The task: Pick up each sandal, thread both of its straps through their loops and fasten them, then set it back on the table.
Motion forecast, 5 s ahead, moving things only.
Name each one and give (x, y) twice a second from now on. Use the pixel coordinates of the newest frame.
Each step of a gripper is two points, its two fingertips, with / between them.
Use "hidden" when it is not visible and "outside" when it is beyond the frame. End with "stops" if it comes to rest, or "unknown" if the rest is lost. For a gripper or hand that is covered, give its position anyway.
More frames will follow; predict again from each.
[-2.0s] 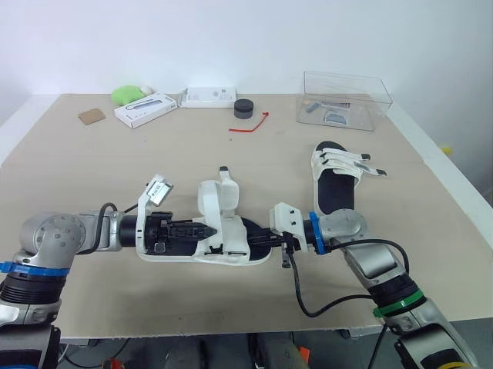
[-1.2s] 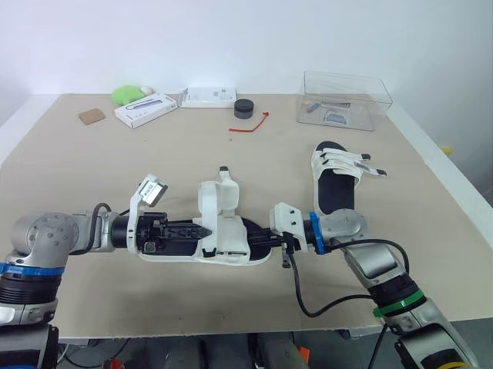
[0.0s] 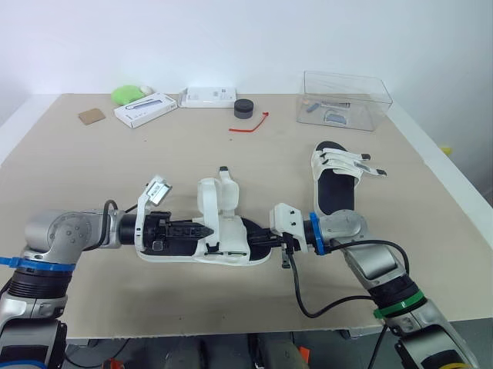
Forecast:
left gripper: (214, 231)/(212, 233) (217, 240)/(214, 240) (218, 239)/(216, 240) (214, 234)/(210, 228) (222, 218)/(219, 217) (223, 218)/(220, 218) (221, 220)/(219, 222) (223, 222)/(221, 223) (225, 224)/(223, 224) (224, 228)/(221, 227) (223, 231)/(219, 229)

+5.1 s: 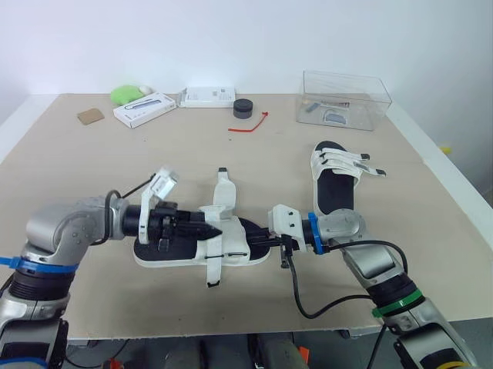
left gripper: (223, 232)/(219, 230) (224, 241)/(221, 241) (209, 261)/(206, 252) (207, 290)/(201, 269) (215, 305)/(203, 277) (221, 295)/(215, 286) (219, 307)/(216, 293) (211, 332)/(209, 299) (210, 328)/(203, 306) (220, 279)/(199, 314) (230, 286)/(217, 298)

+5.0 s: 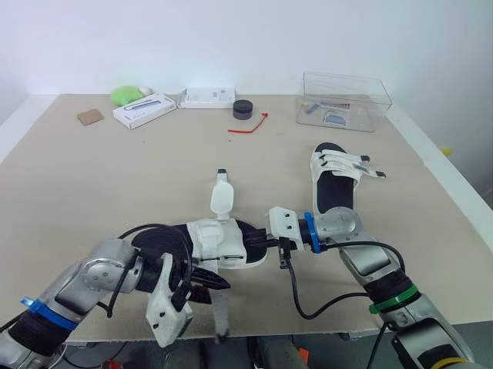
left gripper: (230, 286)/(217, 298) (230, 242)/(224, 244) (220, 216)/(217, 216) (214, 213)/(211, 215) (208, 211)/(206, 215) (212, 210)/(210, 212) (209, 209)/(206, 212) (212, 197)/(209, 201) (230, 175)/(226, 179) (238, 165)/(232, 169) (230, 161)/(227, 165)

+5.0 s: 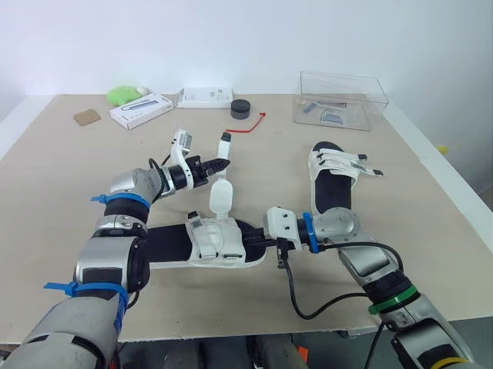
left gripper: (230, 161)/(227, 165) (237, 184)/(233, 188) (240, 214)/(231, 232) (223, 201)/(217, 237) (220, 251)/(215, 256) (229, 300)/(221, 276) (238, 289)/(230, 271) (236, 273)/(233, 273) (233, 234)/(231, 236) (237, 229)/(234, 230) (237, 226)/(234, 228)

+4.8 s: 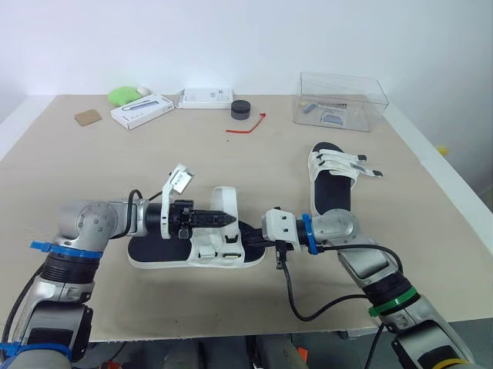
white sandal with black insole: (199, 242) (199, 242) (199, 242) (199, 242) (198, 244) (198, 244) (195, 245) (188, 245) stops
left gripper: (236, 219)/(233, 221) (238, 238)/(236, 238) (237, 235)/(235, 236) (238, 242)/(235, 241) (239, 250)/(235, 247) (238, 234)/(233, 231) (231, 254)/(228, 252) (212, 261)/(210, 252) (205, 277)/(205, 244) (204, 314)/(202, 277) (212, 315)/(205, 278)

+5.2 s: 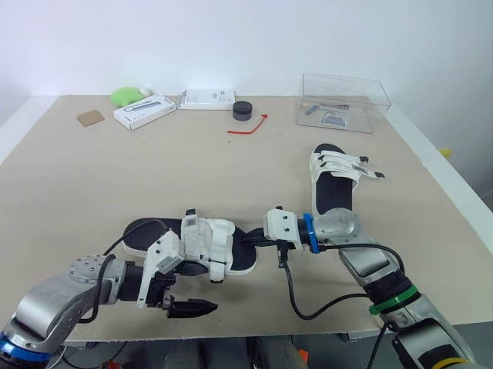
white sandal with black insole: (190, 244) (193, 239) (197, 234) stops
left gripper: (218, 306)/(209, 270) (224, 292)/(218, 270) (231, 278)/(227, 271) (221, 286)/(219, 283) (216, 296)/(211, 278) (224, 280)/(216, 247) (234, 248)/(229, 212) (238, 231)/(234, 206) (236, 215)/(234, 213) (238, 221)/(236, 219) (232, 181)/(230, 178)

